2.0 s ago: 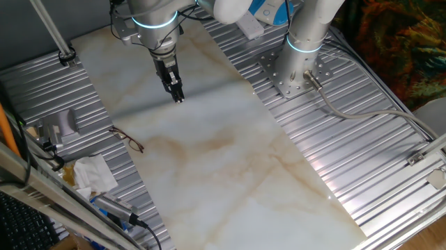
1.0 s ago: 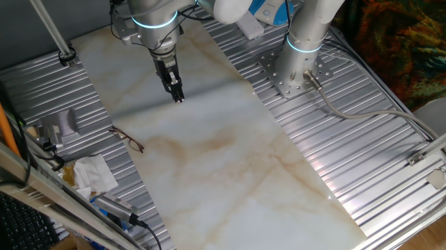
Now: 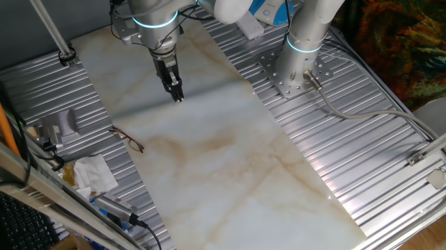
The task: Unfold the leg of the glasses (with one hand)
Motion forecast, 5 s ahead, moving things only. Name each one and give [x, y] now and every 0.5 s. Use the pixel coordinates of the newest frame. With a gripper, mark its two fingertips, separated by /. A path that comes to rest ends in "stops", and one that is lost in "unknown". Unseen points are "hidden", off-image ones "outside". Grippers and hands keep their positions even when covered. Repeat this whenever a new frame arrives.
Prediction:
gripper: [177, 102]/[165, 81] [175, 98]/[168, 88] [172, 94]/[171, 93] [165, 96]/[165, 96] [154, 101]/[154, 101] [143, 105]/[143, 105] [134, 106]/[134, 106] [125, 112]/[125, 112] [120, 116]/[120, 116] stops

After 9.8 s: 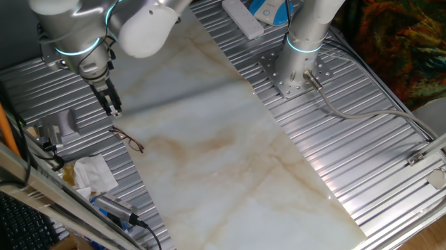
gripper: [118, 116]/[118, 116] [118, 116]/[118, 116] [112, 120]/[112, 120] [108, 122]/[108, 122] [109, 123]/[109, 123] [111, 126]/[111, 126] [112, 129]/[112, 129] stops

